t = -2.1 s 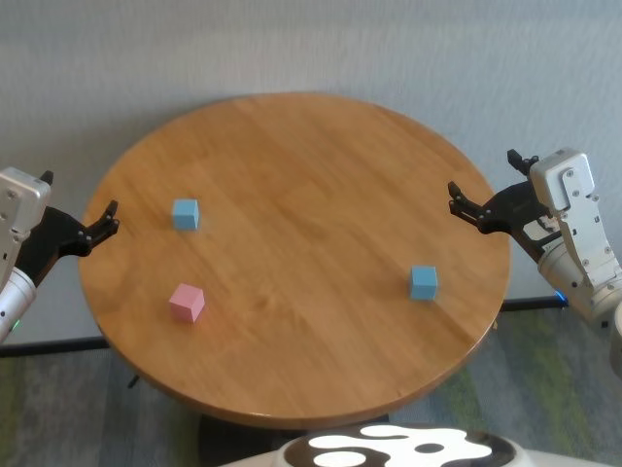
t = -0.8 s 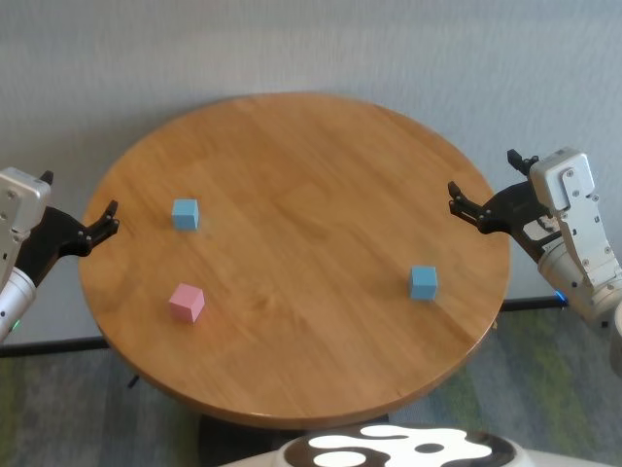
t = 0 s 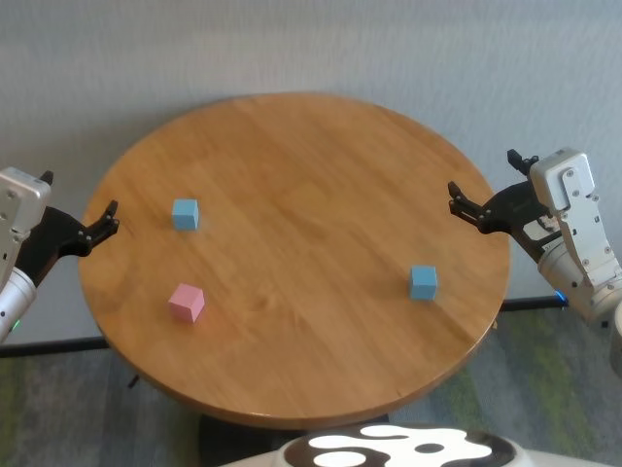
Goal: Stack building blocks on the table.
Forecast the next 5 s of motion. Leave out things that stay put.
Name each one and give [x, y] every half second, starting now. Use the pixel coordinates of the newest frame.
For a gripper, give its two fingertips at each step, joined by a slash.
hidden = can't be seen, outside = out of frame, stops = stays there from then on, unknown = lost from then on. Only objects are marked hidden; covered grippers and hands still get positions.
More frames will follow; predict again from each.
left gripper: [50, 174]/[115, 203] [77, 206]/[136, 238] [108, 245]/[161, 276] [136, 275]/[186, 305] [146, 268]/[196, 297] [153, 269]/[202, 298] [160, 275]/[208, 303] [160, 278]/[208, 305] stops

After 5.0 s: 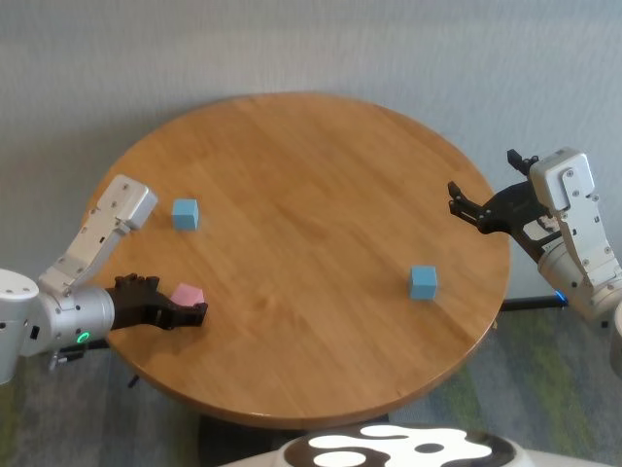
pink cube: [187, 304] [186, 302] [199, 298] [212, 294] [224, 290] [253, 297] [269, 300] [270, 290] stops
left gripper: [157, 282]/[205, 307] [160, 284]/[203, 306] [177, 283]/[214, 304] [193, 281]/[224, 302] [210, 280]/[235, 300] [241, 285]/[263, 308] [258, 287]/[279, 310] [259, 278]/[280, 300] stops

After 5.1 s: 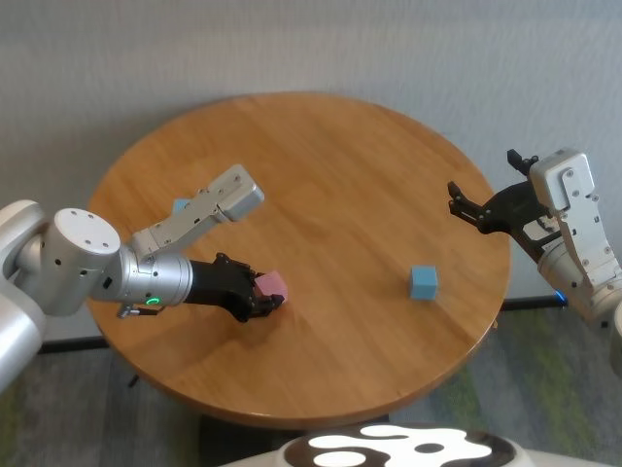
left gripper: [260, 277]/[282, 299] [259, 267]/[284, 295] [258, 256]/[286, 292] [215, 198]/[256, 227] [146, 154]/[198, 175] [108, 139]/[164, 156] [95, 138]/[152, 153] stops
right gripper: [452, 185]/[511, 153] [452, 185]/[511, 153] [452, 185]/[511, 153] [452, 185]/[511, 153] [452, 185]/[511, 153] [448, 191]/[506, 160] [442, 201]/[498, 171] [420, 228]/[475, 205] [398, 250]/[455, 231] [395, 266]/[455, 251] [397, 276]/[458, 264]

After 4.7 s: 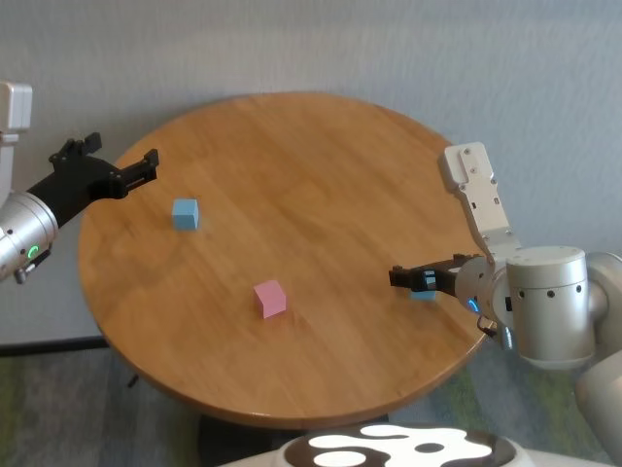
blue cube: [423, 282] [423, 282] [423, 282] [423, 282] [427, 282] [430, 281] [411, 270] [363, 260] [315, 268] [285, 277] [273, 283]
right gripper: [396, 271]/[457, 259] [397, 280]/[458, 268] [396, 280]/[457, 268] [399, 279]/[454, 269] [408, 278]/[448, 271] [413, 277]/[443, 271] [397, 267]/[426, 259] [347, 260]/[373, 247] [300, 270]/[325, 255] [269, 281]/[294, 264] [258, 287]/[282, 270]

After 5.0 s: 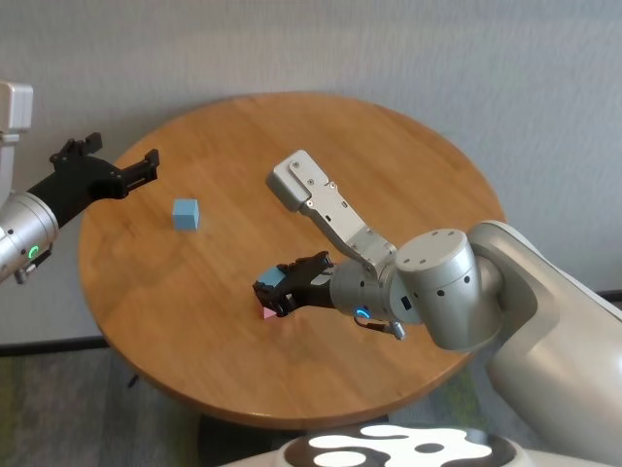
right gripper: [258, 287]/[282, 270] [256, 280]/[279, 264] [258, 281]/[281, 265] [254, 285]/[283, 263] [251, 288]/[286, 261] [248, 292]/[289, 259] [249, 252]/[299, 218] [294, 179]/[354, 149] [334, 142]/[400, 116] [354, 143]/[420, 119] [365, 144]/[431, 121]

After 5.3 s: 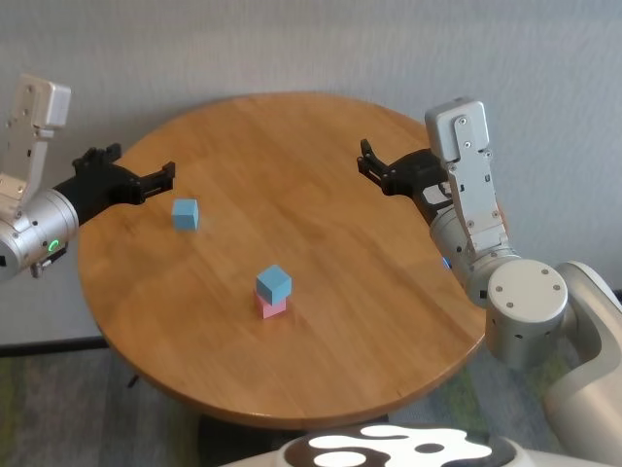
blue cube: [186, 214] [186, 214] [186, 214] [186, 214] [186, 214] [186, 214] [186, 214] [186, 214] [187, 215] [186, 205] [185, 195]
left gripper: [118, 148]/[171, 166] [128, 173]/[181, 188] [152, 180]/[202, 197] [162, 189]/[209, 207] [163, 197]/[210, 212] [167, 203]/[212, 219] [166, 201]/[212, 218] [169, 202]/[209, 217] [173, 203]/[206, 216] [172, 193]/[201, 207] [171, 183]/[196, 197]

